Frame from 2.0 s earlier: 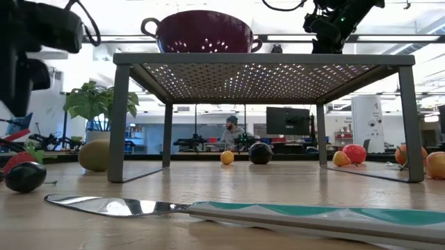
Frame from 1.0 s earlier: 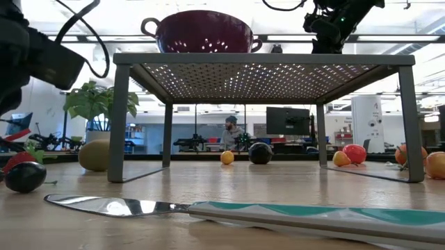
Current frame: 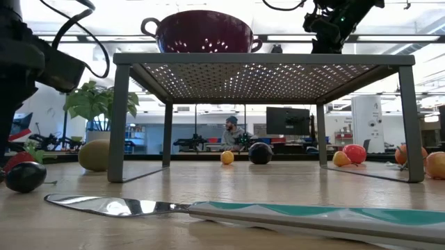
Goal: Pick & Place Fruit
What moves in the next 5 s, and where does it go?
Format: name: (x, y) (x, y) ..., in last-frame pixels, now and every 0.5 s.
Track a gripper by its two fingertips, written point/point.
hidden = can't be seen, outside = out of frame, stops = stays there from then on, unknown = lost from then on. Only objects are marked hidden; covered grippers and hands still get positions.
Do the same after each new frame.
maroon colander: (203, 36) (203, 36) (203, 36) (203, 36) (203, 36) (203, 36) (203, 36) (203, 36) (203, 31) (207, 27) (211, 28)
robot's left gripper: outside outside outside outside (53, 63)/(54, 52) outside outside (194, 11)/(195, 4) (192, 48)/(193, 44) (197, 43)/(198, 39) (199, 18)/(198, 10)

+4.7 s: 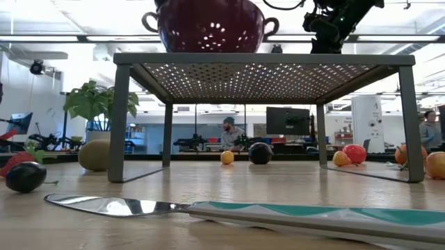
robot's left gripper: (201, 31)/(202, 25) (196, 26)/(194, 18) (191, 35)/(188, 23) (160, 3)/outside outside outside (30, 71)/(20, 62) (17, 77)/(7, 67) (18, 78)/(3, 62) (35, 100)/(12, 85) (41, 122)/(14, 110)

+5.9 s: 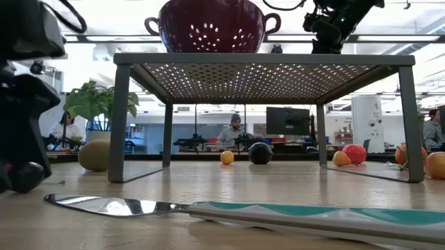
dark plum with stem: (25, 177) (14, 178) (9, 178) (11, 178) (13, 177) (17, 142) (23, 95) hidden hidden hidden hidden
robot's left gripper: (48, 160)/(11, 169) (44, 163)/(10, 173) (25, 160)/outside (31, 159)/outside (25, 161)/(5, 165) (25, 157)/(5, 161) (60, 38)/(40, 23) outside outside (211, 15)/(212, 9) (213, 23)/(213, 17)
robot's right gripper: (305, 71)/(305, 71) (305, 71)/(305, 71) (305, 71)/(305, 71) (305, 71)/(305, 71) (305, 71)/(305, 71) (305, 71)/(305, 71) (305, 71)/(305, 71) (305, 71)/(305, 71) (306, 72)/(306, 72) (325, 25)/(325, 25) (351, 20)/(351, 20)

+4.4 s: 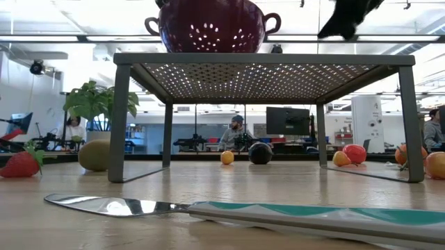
robot's left gripper: (211, 14)/(211, 8) (213, 23)/(214, 17) (209, 27)/(209, 21) (209, 29)/(209, 19) outside outside outside outside (117, 18)/(120, 2) (116, 23)/(117, 8) outside
robot's right gripper: (318, 37)/(318, 37) (347, 15)/(347, 15) (364, 28)/(363, 28) stops

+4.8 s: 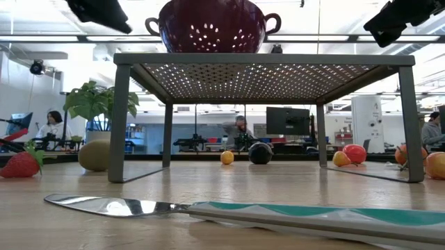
robot's left gripper: (133, 21)/(131, 10) outside (96, 13)/outside (94, 32)/(83, 19) (95, 54)/(83, 42) stops
robot's right gripper: (364, 29)/(364, 29) (363, 30)/(363, 30) (356, 33)/(356, 33) (367, 16)/(367, 16) (392, 5)/(392, 5) outside outside outside outside outside outside

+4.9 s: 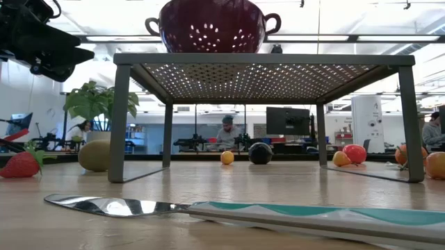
robot's left gripper: (95, 56)/(83, 45) (95, 56)/(83, 45) (95, 56)/(83, 45) (95, 56)/(83, 45) (95, 56)/(84, 44) (94, 21)/(78, 2) outside outside outside outside outside

